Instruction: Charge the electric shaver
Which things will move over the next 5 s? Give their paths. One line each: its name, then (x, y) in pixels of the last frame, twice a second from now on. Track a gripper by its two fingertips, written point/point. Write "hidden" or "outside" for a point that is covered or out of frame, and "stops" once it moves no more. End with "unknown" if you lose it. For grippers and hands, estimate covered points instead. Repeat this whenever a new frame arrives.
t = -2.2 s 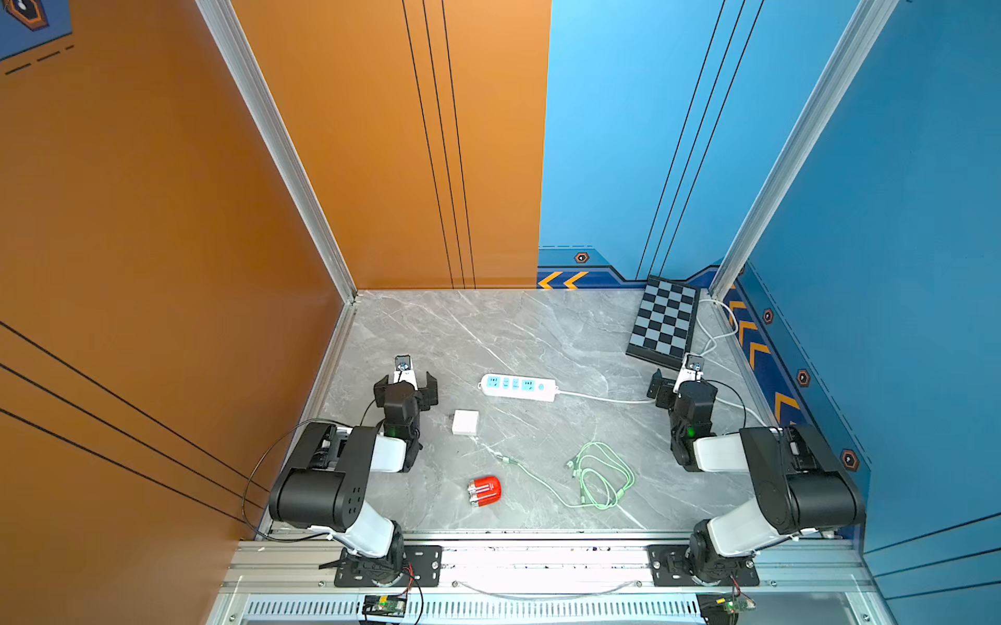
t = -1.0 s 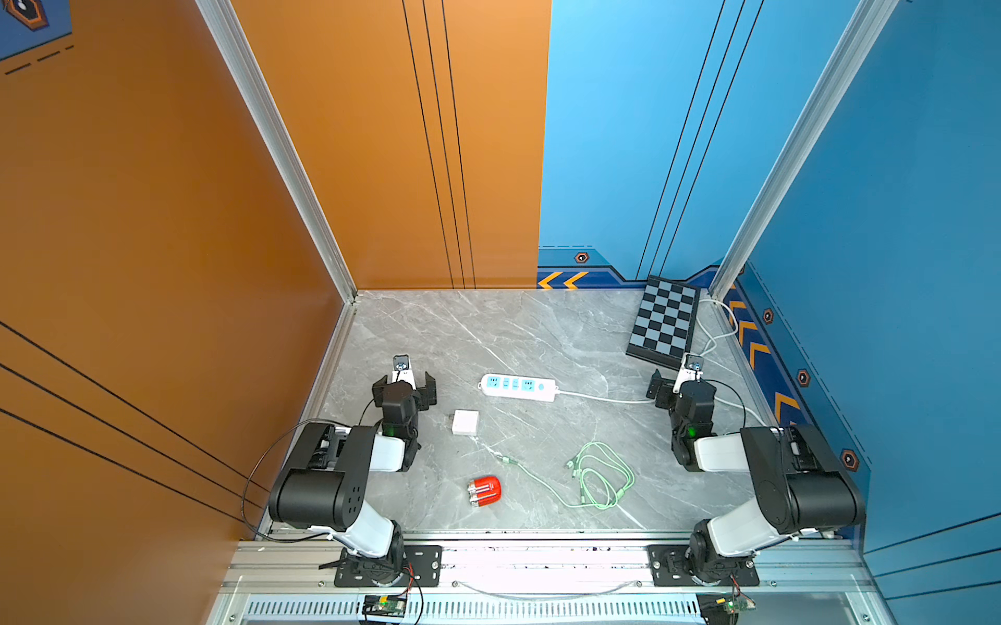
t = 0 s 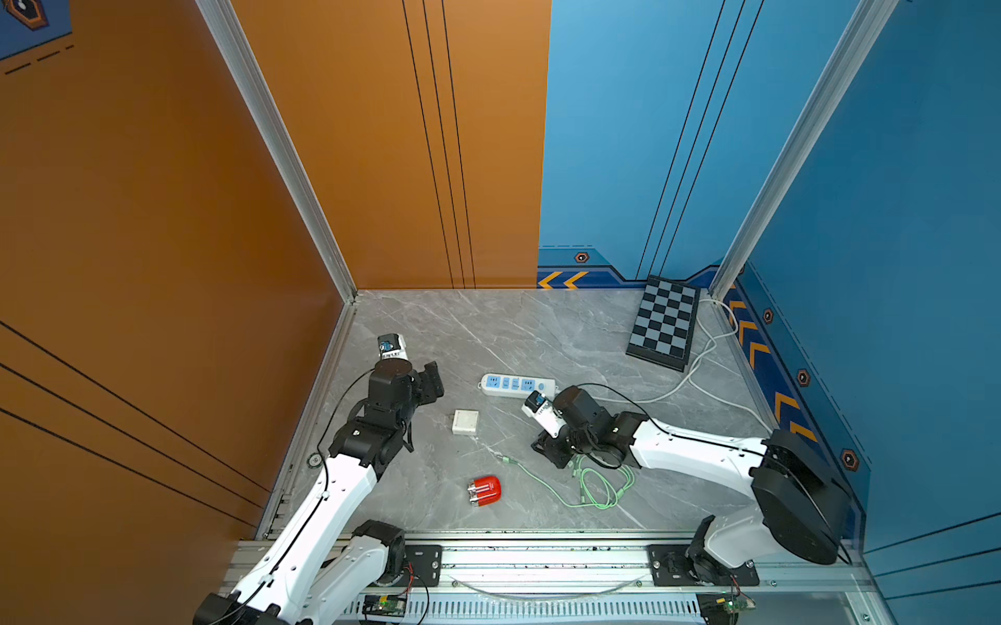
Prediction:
robot's left gripper: (401, 373)/(435, 365) (406, 400)/(440, 393) (405, 404)/(437, 394) (429, 407)/(452, 397) (434, 407)/(457, 398) (434, 409)/(457, 400) (435, 409)/(458, 400) (439, 414)/(462, 404) (456, 407)/(477, 396) (485, 406)/(504, 395) (496, 407)/(512, 399)
robot's right gripper: (534, 447)/(541, 438) (504, 462)/(510, 452) (505, 456)/(505, 456) (513, 421)/(514, 420) (513, 429)/(514, 428) (518, 436)/(526, 428) (519, 438)/(525, 432) (519, 434)/(519, 434) (517, 420)/(518, 420) stops

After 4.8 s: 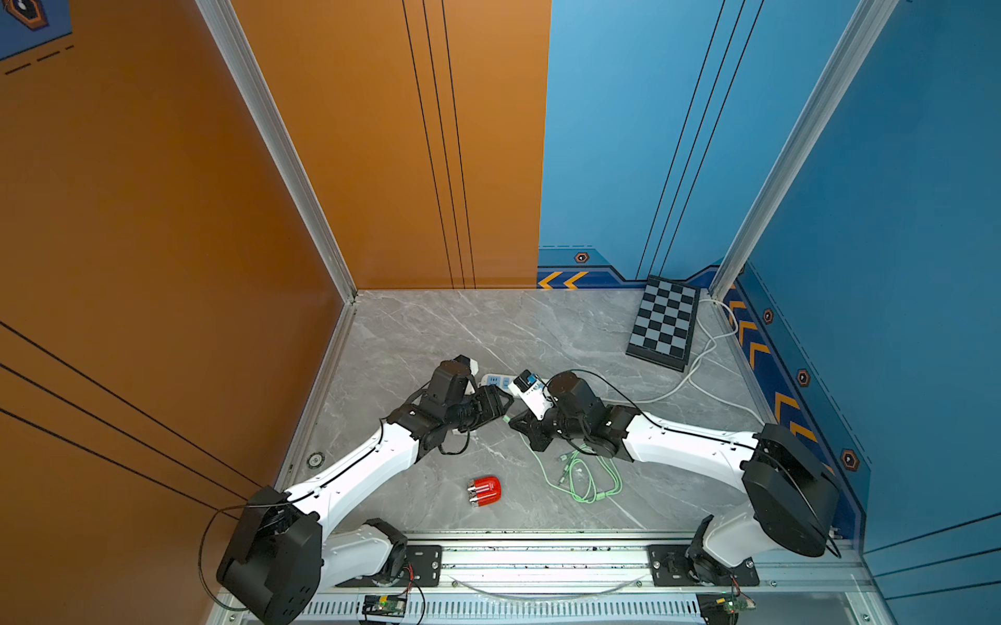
robot's left gripper: (495, 408)/(513, 399) (497, 406)/(510, 398) (502, 401)/(509, 397) (502, 399)/(506, 397) (500, 400)/(503, 399) (506, 397)/(508, 396) (516, 394)/(517, 393) (517, 391)/(519, 391) (491, 398)/(508, 395) (441, 380)/(468, 384) (455, 398)/(466, 423)
robot's right gripper: (511, 424)/(512, 423) (512, 415)/(513, 414) (508, 411)/(508, 410) (505, 409)/(506, 409) (522, 403)/(532, 395) (511, 419)/(518, 412) (508, 409)/(509, 407) (510, 406)/(511, 405) (512, 411)/(513, 410) (528, 427)/(529, 426) (543, 425)/(544, 424)

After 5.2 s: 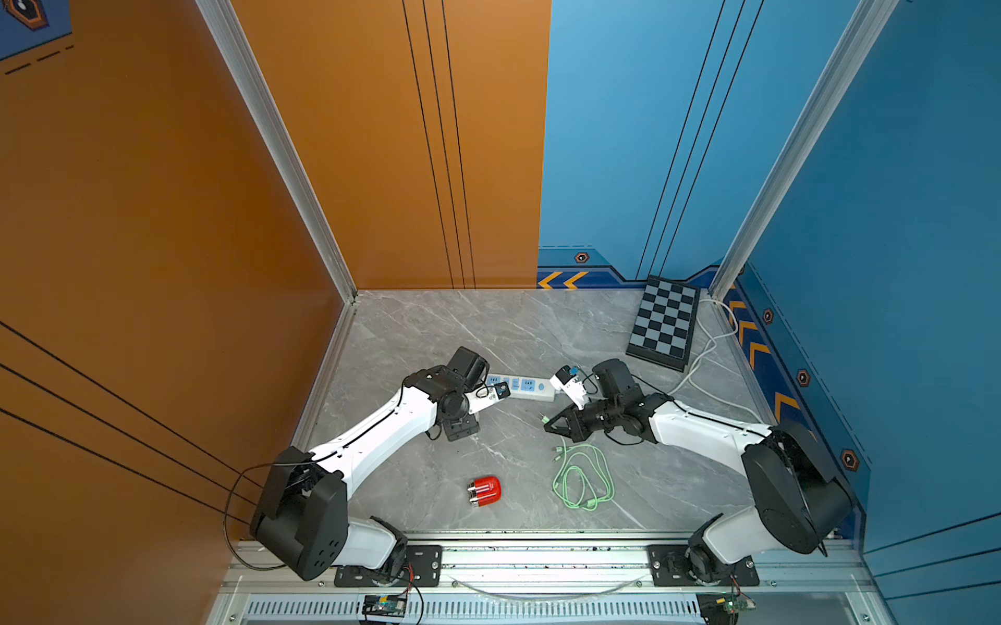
robot's left gripper: (457, 396)/(466, 427) (463, 405)/(465, 439) (464, 398)/(467, 430) (460, 405)/(463, 433) (460, 410)/(463, 431) (469, 417)/(473, 440) (479, 424)/(483, 449) (485, 431)/(487, 457) stops
robot's right gripper: (546, 428)/(547, 427) (548, 426)/(549, 425) (548, 428)/(550, 427) (548, 427)/(549, 427) (551, 431)/(552, 431) (555, 441)/(557, 440) (531, 443)/(532, 442) (522, 457)/(523, 456) stops

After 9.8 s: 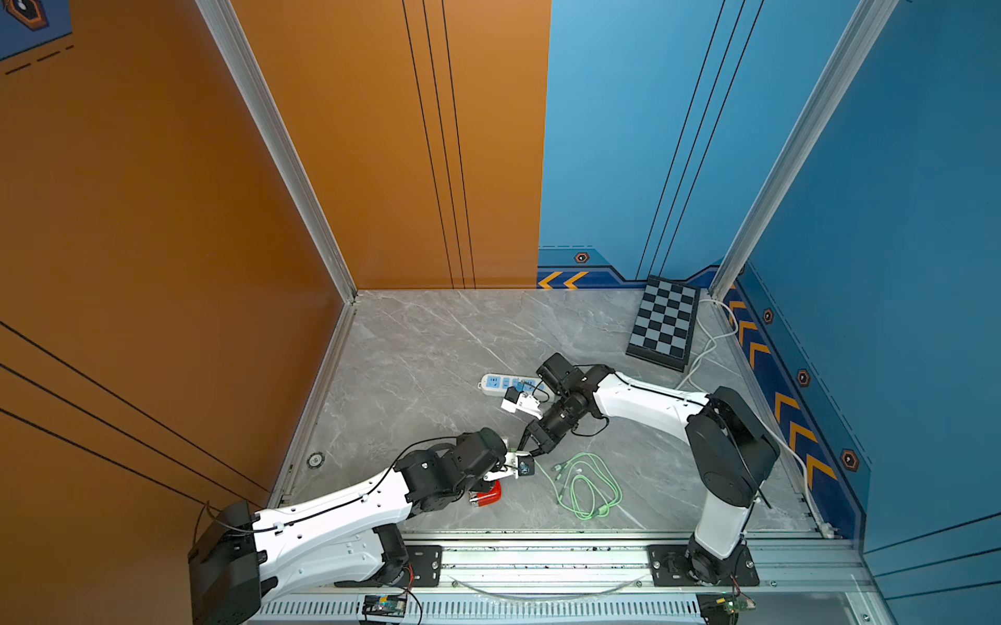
white charger adapter: (505, 450) (505, 447) (506, 443) (514, 434) (519, 423) hidden hidden hidden hidden (541, 383) hidden
green charging cable: (585, 486) (585, 486) (585, 484) (585, 478) (582, 469) (582, 463) (582, 446) (582, 442) (583, 442) (586, 430) (586, 426)
robot's left gripper: (492, 437)/(492, 463) (494, 437)/(496, 462) (497, 435)/(500, 460) (510, 424)/(517, 449) (511, 416)/(524, 438) (528, 410)/(542, 431) (531, 408)/(546, 429) (536, 413)/(551, 434) (513, 389)/(544, 423) (434, 375)/(479, 389) (428, 382)/(474, 393)
robot's right gripper: (516, 458)/(517, 457) (516, 456)/(517, 455) (518, 452)/(519, 451) (531, 432)/(535, 427) (579, 400)/(590, 392) (558, 430)/(575, 422) (544, 419)/(562, 412) (540, 417)/(547, 414) (538, 404)/(546, 401) (538, 382)/(548, 380) (530, 374)/(541, 373)

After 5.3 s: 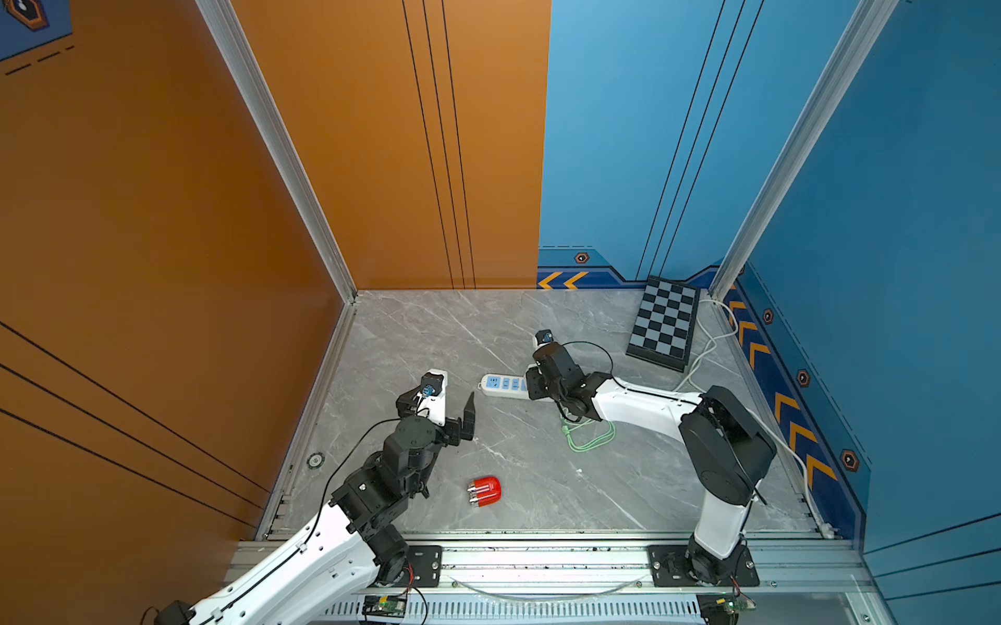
robot's left gripper: (426, 385)/(471, 394) (423, 386)/(469, 394) (422, 387)/(467, 395) (417, 391)/(463, 397) (413, 393)/(460, 398) (411, 394)/(457, 399) (403, 398)/(450, 401) (405, 392)/(452, 400) (433, 391)/(470, 404) (457, 397)/(490, 422) (464, 405)/(493, 432)
robot's right gripper: (529, 374)/(540, 372) (526, 373)/(536, 371) (523, 371)/(534, 370) (525, 372)/(536, 373) (525, 374)/(536, 375) (526, 374)/(536, 376) (528, 387)/(548, 388) (527, 401)/(550, 396) (621, 408)/(636, 409) (601, 407)/(611, 407) (598, 404)/(600, 405)

